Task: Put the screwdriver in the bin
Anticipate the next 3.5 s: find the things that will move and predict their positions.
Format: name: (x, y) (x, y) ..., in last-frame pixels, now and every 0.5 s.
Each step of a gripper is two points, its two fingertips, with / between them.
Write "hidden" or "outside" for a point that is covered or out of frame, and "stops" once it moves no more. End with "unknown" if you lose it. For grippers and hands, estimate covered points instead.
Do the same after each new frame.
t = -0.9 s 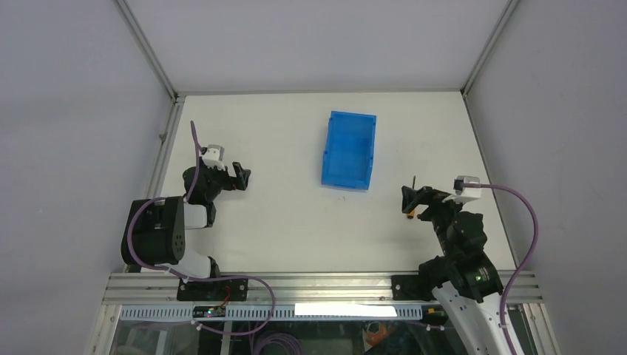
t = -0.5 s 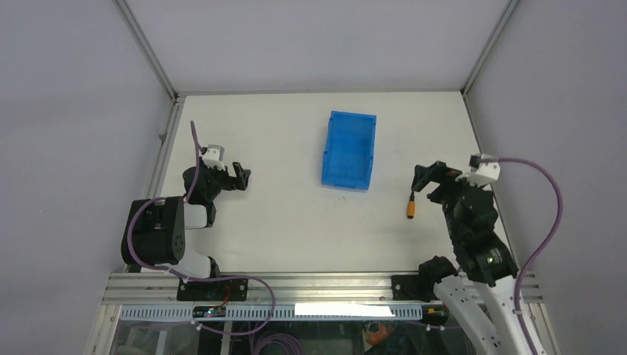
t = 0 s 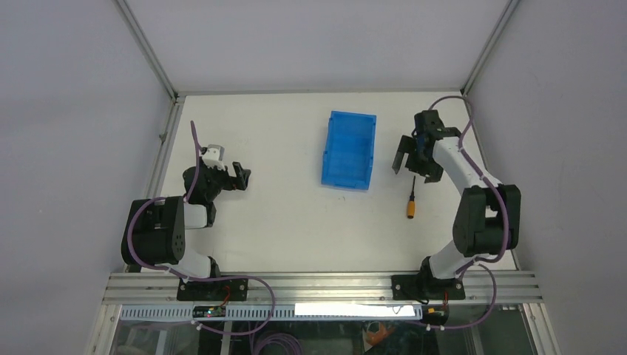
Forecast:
orange-handled screwdriver: (411, 200) (411, 200) (387, 157) (364, 121) (347, 149) (347, 159) stops
robot's right gripper: (398, 171)/(424, 180) (410, 202)/(410, 203) (423, 148)/(424, 148) (355, 119)/(358, 119) (345, 149)/(347, 150) (344, 160)/(352, 161) (342, 139)/(359, 141) (352, 140)/(381, 140)

